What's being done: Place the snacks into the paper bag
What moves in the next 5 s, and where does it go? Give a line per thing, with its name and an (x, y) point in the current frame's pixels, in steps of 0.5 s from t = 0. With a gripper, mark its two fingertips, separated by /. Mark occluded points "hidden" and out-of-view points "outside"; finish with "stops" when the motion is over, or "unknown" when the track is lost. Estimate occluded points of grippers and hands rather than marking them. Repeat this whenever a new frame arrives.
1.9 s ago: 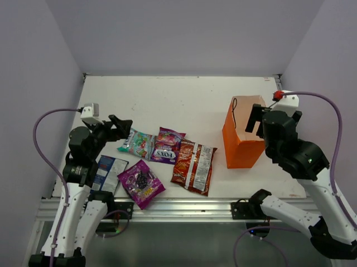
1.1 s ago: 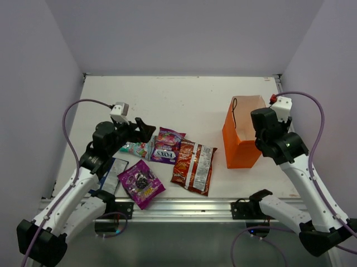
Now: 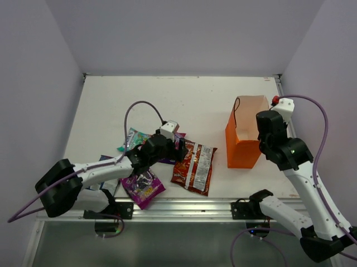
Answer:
red chip bag: (194, 167) (194, 167) (194, 166) (204, 136) (235, 88) (257, 66) (261, 67) (259, 82) (255, 104) (248, 120) (244, 127)
robot's left gripper: (173, 144)/(188, 150) (179, 150)/(191, 156) (186, 157)/(186, 157) (200, 130)/(200, 130) (234, 71)/(234, 71) (253, 64)/(253, 64) (256, 50)/(256, 50) (251, 92)/(251, 92) (254, 104)/(254, 104) (249, 101)/(265, 114) (176, 82)/(199, 87)

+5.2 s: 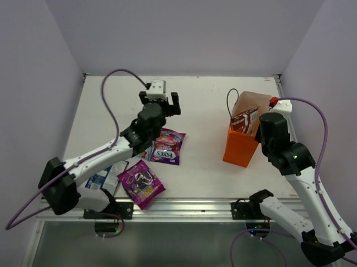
purple Fox's candy bag: (167, 146) (167, 147) (166, 149) (173, 138) (213, 91) (250, 99) (248, 104) (246, 110) stops
robot's left gripper: (158, 96)/(178, 97) (160, 129)/(177, 133) (162, 135)/(171, 137) (170, 134)/(170, 134) (219, 58)/(219, 58) (259, 84)/(259, 84) (255, 90)/(255, 91) (255, 97)/(255, 97) (253, 99)/(253, 99) (253, 103)/(253, 103) (256, 99)/(256, 99)

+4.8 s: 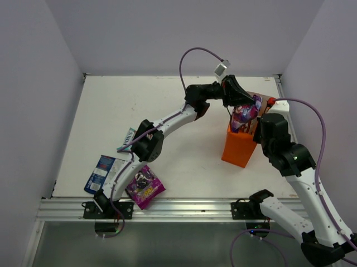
purple Fox's candy bag: (245, 112) (251, 109) (238, 123) (189, 167) (178, 178) (178, 179) (185, 173) (217, 129) (241, 108) (246, 114) (246, 127)
robot's left gripper: (255, 100)/(255, 100) (257, 100)/(255, 106) (254, 93)/(254, 108) (195, 97)/(202, 109) (185, 129)/(198, 136) (176, 159)/(188, 164) (192, 161)/(192, 161) (219, 95)/(219, 95) (254, 91)/(254, 91) (259, 98)/(259, 98) (257, 103)/(257, 117)

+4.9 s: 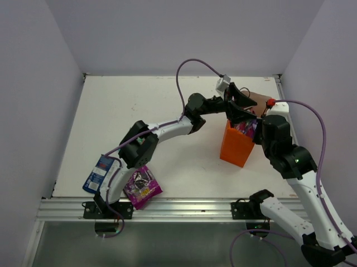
teal Fox's candy bag: (138, 144) (138, 144) (138, 144) (137, 144) (145, 135) (197, 99) (253, 93) (250, 115) (247, 117) stops
robot's left gripper: (257, 104)/(257, 116) (245, 92)/(250, 109) (150, 98)/(172, 96) (129, 151)/(147, 146) (140, 141)/(141, 141) (201, 91)/(202, 92) (253, 104)/(253, 105) (248, 104)/(252, 116) (163, 113)/(184, 112) (137, 172)/(155, 167) (140, 178)/(160, 171)

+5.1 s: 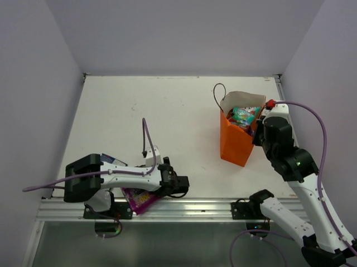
magenta grape candy bag: (140, 190) (144, 187) (144, 187) (144, 188) (155, 182) (193, 135) (228, 101) (244, 92) (256, 93) (250, 111) (247, 111)
robot's left gripper: (141, 178)/(161, 172) (151, 179)/(170, 174) (154, 172)/(175, 168) (130, 178)/(150, 171) (143, 173)/(144, 173) (202, 116)/(203, 116) (231, 77)/(232, 78) (245, 81)/(246, 82) (261, 82)/(261, 83) (254, 98)/(255, 99) (249, 99)/(249, 100)

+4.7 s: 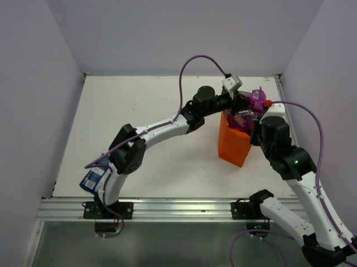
blue and white snack bag: (103, 175) (103, 175) (103, 175) (103, 175) (103, 175) (103, 175) (103, 175) (104, 175) (108, 171) (146, 122) (207, 94)
robot's left gripper: (250, 100)/(251, 101) (249, 99)/(250, 100) (249, 105)/(250, 106) (206, 80)/(230, 94) (133, 133)/(154, 130) (96, 114)/(118, 106) (89, 150)/(105, 138) (94, 163)/(108, 149) (105, 160)/(106, 159) (145, 112)/(146, 112) (245, 74)/(245, 75)

